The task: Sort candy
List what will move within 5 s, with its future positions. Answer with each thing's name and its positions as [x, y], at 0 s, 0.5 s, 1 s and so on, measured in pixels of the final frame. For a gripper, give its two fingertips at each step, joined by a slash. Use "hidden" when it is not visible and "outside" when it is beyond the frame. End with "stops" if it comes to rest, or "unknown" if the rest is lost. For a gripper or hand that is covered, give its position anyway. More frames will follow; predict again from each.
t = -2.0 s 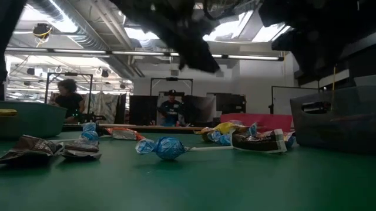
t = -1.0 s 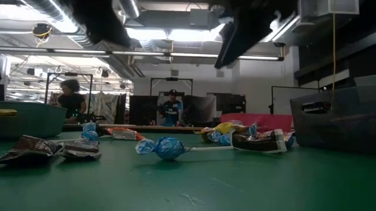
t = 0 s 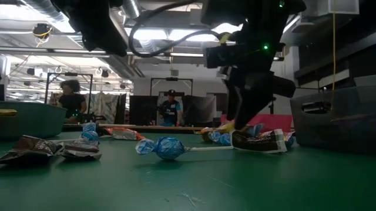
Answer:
yellow candy packet: [231, 129] [235, 129] [236, 125] [207, 98] [170, 72] [149, 56] [143, 51] [139, 46] [134, 45] [85, 62] [36, 84]
robot's left gripper: [126, 54]/[125, 49] [126, 54]/[126, 49] [126, 54]/[125, 49] [135, 39]/[132, 34] [140, 33]/[136, 29] [140, 32]/[135, 30] [133, 42]/[128, 41] [134, 41]/[131, 41] [131, 41]/[131, 41] [72, 55]/[72, 55] [30, 79]/[30, 79]
robot's right gripper: [236, 129]/[230, 121] [239, 131]/[235, 126] [238, 128]/[237, 128] [205, 91]/[205, 91] [167, 62]/[167, 62] [146, 42]/[146, 42] [143, 39]/[143, 39] [139, 32]/[139, 33] [137, 30]/[138, 32] [170, 61]/[170, 65] [185, 71]/[183, 74]

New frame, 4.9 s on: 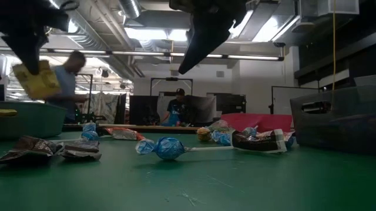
yellow candy packet: [36, 80] [34, 100] hidden hidden hidden hidden hidden hidden hidden hidden hidden
blue lollipop: [251, 133] [251, 133] [251, 133] [251, 133] [251, 133] [251, 133] [229, 109] [273, 84] [334, 59] [365, 14] hidden
robot's left gripper: [34, 73]/[34, 73] [40, 85]/[39, 85] [41, 85]/[39, 84] [40, 84]/[38, 82] [50, 82]/[49, 79] [53, 81]/[51, 78] [72, 71]/[72, 66] [95, 57]/[94, 51] [109, 42]/[108, 34] stops
robot's right gripper: [183, 70]/[181, 73] [212, 84]/[207, 86] [252, 94]/[242, 95] [253, 104]/[243, 103] [261, 134]/[249, 131] [259, 135]/[254, 133] [252, 116]/[252, 115] [296, 78]/[296, 78] outside outside outside

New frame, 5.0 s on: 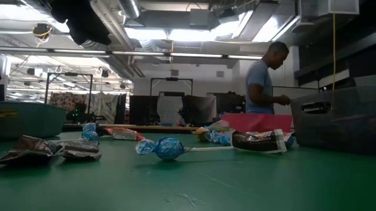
brown Hershey's chocolate packet: [32, 151] [32, 151] [32, 151] [32, 151] [38, 149] [48, 145] [76, 122] [139, 69] [195, 30] [202, 18] [201, 14]
robot's left gripper: [110, 42]/[107, 35] [111, 51]/[105, 44] [97, 58]/[81, 51] [62, 85]/[28, 79] [49, 141]/[10, 144] [58, 157]/[26, 162] [59, 138]/[51, 138] [141, 74]/[137, 74] [195, 43]/[195, 43] [202, 26]/[202, 25] [202, 22]/[201, 21]
robot's right gripper: outside outside outside outside outside outside outside outside outside outside/[206, 4] [216, 3]/[214, 9]

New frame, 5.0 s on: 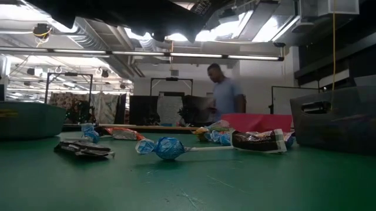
brown Hershey's chocolate packet: [201, 14] [204, 13] [221, 13] hidden hidden hidden hidden hidden hidden hidden hidden
robot's left gripper: [202, 22]/[201, 21] [202, 22]/[201, 21] [203, 26]/[201, 19] [202, 27]/[201, 20] [202, 27]/[201, 20] [202, 27]/[200, 20] [197, 40]/[194, 35] [155, 52]/[143, 44] [153, 46]/[139, 36] stops
robot's right gripper: [216, 3]/[214, 9] [216, 4]/[216, 5] outside outside outside outside outside outside outside outside [262, 27]/[252, 36]

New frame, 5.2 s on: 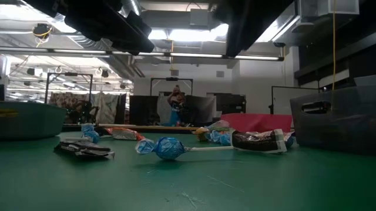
blue lollipop: [173, 148] [173, 148] [173, 148] [203, 124] [252, 85] [302, 45] hidden hidden hidden hidden hidden
robot's left gripper: [151, 47]/[137, 38] [151, 47]/[137, 38] [151, 47]/[137, 38] [151, 47]/[137, 38] [151, 47]/[137, 38] [152, 49]/[138, 41] [152, 50]/[139, 41] [161, 57]/[153, 52] [165, 59]/[160, 57] [135, 72]/[125, 61] [113, 70]/[90, 61]
robot's right gripper: [241, 49]/[231, 57] [227, 75]/[217, 80] [234, 123]/[223, 122] [229, 164]/[219, 158] [233, 153]/[231, 152] [325, 61]/[324, 61] outside outside outside outside outside

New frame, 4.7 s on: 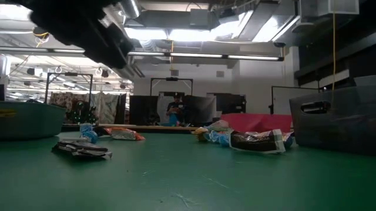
brown Hershey's chocolate packet: [82, 150] [82, 150] [82, 150] [82, 150] [89, 144] [114, 137] [193, 89] [242, 30] [245, 25] [248, 16] [248, 16]
robot's left gripper: [122, 64]/[105, 51] [115, 87]/[90, 79] [127, 100]/[102, 97] [95, 129]/[66, 130] [99, 157]/[72, 164] [123, 139]/[117, 140] [199, 87]/[199, 87] [250, 22]/[250, 21] [252, 17]/[252, 15] [256, 5]/[257, 3] [257, 4]/outside
robot's right gripper: outside outside outside outside outside outside outside outside/[266, 6] outside/[268, 10] outside outside

